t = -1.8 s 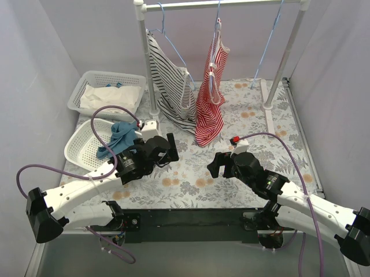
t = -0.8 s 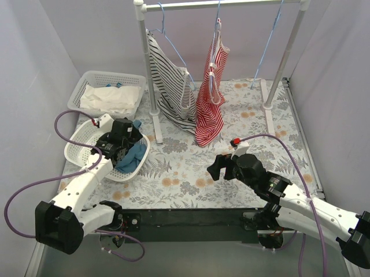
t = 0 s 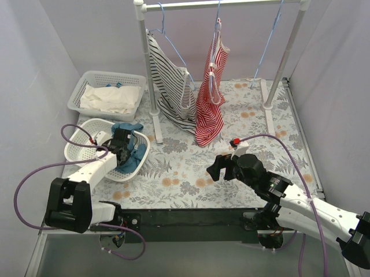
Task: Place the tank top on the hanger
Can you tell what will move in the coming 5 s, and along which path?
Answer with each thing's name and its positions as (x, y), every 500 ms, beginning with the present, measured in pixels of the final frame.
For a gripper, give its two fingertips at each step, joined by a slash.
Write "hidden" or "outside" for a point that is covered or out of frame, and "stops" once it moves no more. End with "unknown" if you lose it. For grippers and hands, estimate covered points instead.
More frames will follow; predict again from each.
blue tank top: (124, 146) (124, 126) (151, 119) (190, 169) (198, 190) (197, 192) (196, 191) (195, 189) (205, 182) stops
robot's left gripper: (123, 158)/(123, 157) (115, 123)/(117, 122) (143, 98)/(144, 98) (190, 156)/(192, 156) (175, 184)/(187, 185) (188, 159)/(197, 161) (192, 169)/(194, 170) (186, 146)/(187, 146) (191, 143)/(198, 144) (198, 153)/(206, 154) (199, 156)/(206, 156)
robot's right gripper: (208, 168)/(224, 164) (207, 164)/(224, 159) (215, 145)/(233, 141) (218, 149)/(237, 147) (217, 169)/(235, 169) (227, 180)/(242, 183) (230, 187)/(241, 190) (236, 157)/(236, 157) (234, 157)/(234, 157) (235, 181)/(235, 181) (236, 180)/(236, 180)

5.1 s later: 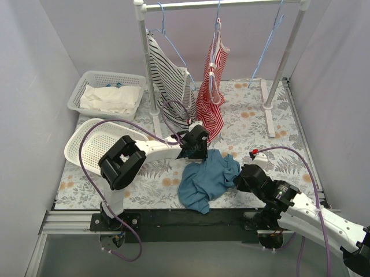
blue tank top: (208, 181) (208, 181) (208, 178) (211, 161) (215, 143) (217, 150) (216, 160) (215, 163) stops
robot's left gripper: (199, 156)/(206, 156) (202, 152)/(209, 151) (205, 153)/(210, 153) (202, 142)/(203, 142) (196, 97)/(197, 97) (191, 100)/(192, 101) (182, 164)/(188, 165) (189, 143)/(197, 147) (188, 148)/(197, 151) (187, 144)/(197, 149) (184, 143)/(194, 147)
robot's right gripper: (236, 180)/(236, 180) (236, 179)/(236, 179) (237, 179)/(237, 179) (242, 166)/(242, 166) (268, 116)/(268, 116) (276, 101)/(276, 101) (235, 171)/(241, 172) (233, 161)/(246, 164) (251, 74)/(270, 78) (260, 46)/(277, 50) (260, 54)/(263, 55)

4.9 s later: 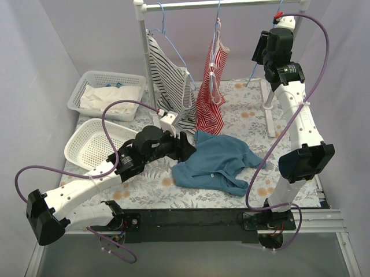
light blue wire hanger: (269, 42) (268, 45) (266, 45) (270, 61) (243, 141) (235, 166) (231, 169) (225, 171) (219, 169) (211, 169) (203, 171)
robot's left gripper: (186, 144)/(196, 149) (184, 142)/(194, 146) (183, 141)/(193, 145) (183, 141)/(193, 145) (182, 145)/(192, 148) (175, 161)/(185, 162) (179, 159)/(186, 160) (180, 162)/(182, 162) (180, 158)/(181, 158) stops
robot's right gripper: (259, 51)/(268, 52) (264, 58)/(264, 58) (266, 56)/(266, 56) (271, 59)/(271, 59) (261, 112)/(261, 112) (240, 169)/(240, 169) (240, 178)/(240, 178) (237, 176)/(237, 176) (231, 180)/(231, 180) (222, 177)/(222, 177) (213, 178)/(213, 178)

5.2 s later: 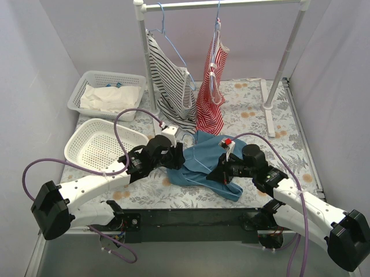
light blue wire hanger: (199, 171) (199, 171) (199, 171) (196, 168) (193, 167) (191, 167) (190, 166) (188, 165) (186, 163) (187, 162) (189, 161)
robot's left gripper: (176, 157)/(184, 160) (183, 152)/(195, 157) (193, 149)/(199, 151) (193, 148)/(194, 148) (185, 148)/(187, 149) (184, 148)/(185, 148) (184, 148)/(186, 148) (183, 147)/(184, 148) (176, 147)/(178, 147) (176, 145)/(177, 146) (180, 147)/(182, 148)
robot's right gripper: (206, 176)/(206, 176) (205, 174)/(205, 174) (206, 174)/(206, 174) (209, 166)/(216, 162) (231, 165)/(242, 165) (220, 187)/(225, 186) (221, 185)/(225, 185) (227, 180)/(227, 180) (236, 168)/(236, 168) (237, 163)/(237, 163) (230, 159)/(230, 159)

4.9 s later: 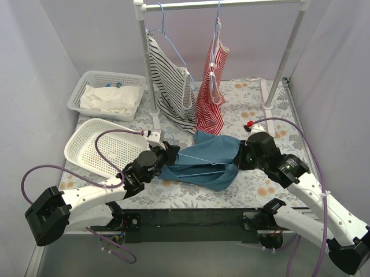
blue tank top: (207, 161) (211, 157) (215, 153) (209, 154) (198, 159) (199, 161) (201, 163) (208, 161) (232, 153) (246, 141) (251, 108)
light blue wire hanger: (188, 162) (193, 149) (199, 135) (208, 125) (220, 127) (223, 129) (227, 131) (239, 131) (266, 120) (266, 97) (269, 56)
robot's left gripper: (178, 146)/(179, 146) (189, 145)/(190, 145) (195, 124)/(196, 124) (201, 75)/(203, 77) (218, 112)/(219, 114) (215, 114)/(216, 115) (217, 108)/(224, 115) (206, 90)/(230, 107) (190, 82)/(217, 96) (183, 87)/(209, 100) (179, 96)/(205, 109)
robot's right gripper: (234, 160)/(234, 160) (222, 154)/(222, 154) (221, 133)/(229, 131) (238, 109)/(247, 102) (238, 126)/(246, 118) (224, 153)/(232, 144) (231, 153)/(231, 153) (245, 156)/(245, 156) (275, 147)/(275, 147) (269, 118)/(269, 118) (270, 74)/(270, 74)

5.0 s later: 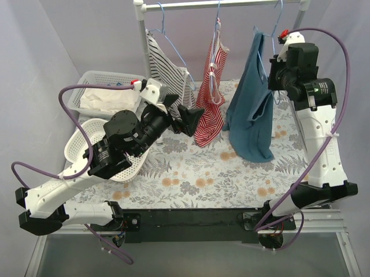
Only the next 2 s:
blue tank top: (251, 106) (253, 88) (251, 91) (250, 89) (249, 86)
light blue wire hanger: (270, 54) (267, 40) (263, 46) (261, 46) (260, 46)
robot's left gripper: (179, 96)/(205, 109) (181, 95)/(207, 108) (181, 97)/(207, 110) (181, 106)/(206, 118) (177, 135)/(199, 143)
robot's right gripper: (270, 79)/(270, 79) (269, 64)/(269, 64) (263, 67)/(267, 67) (264, 72)/(279, 72) (209, 134)/(220, 128)

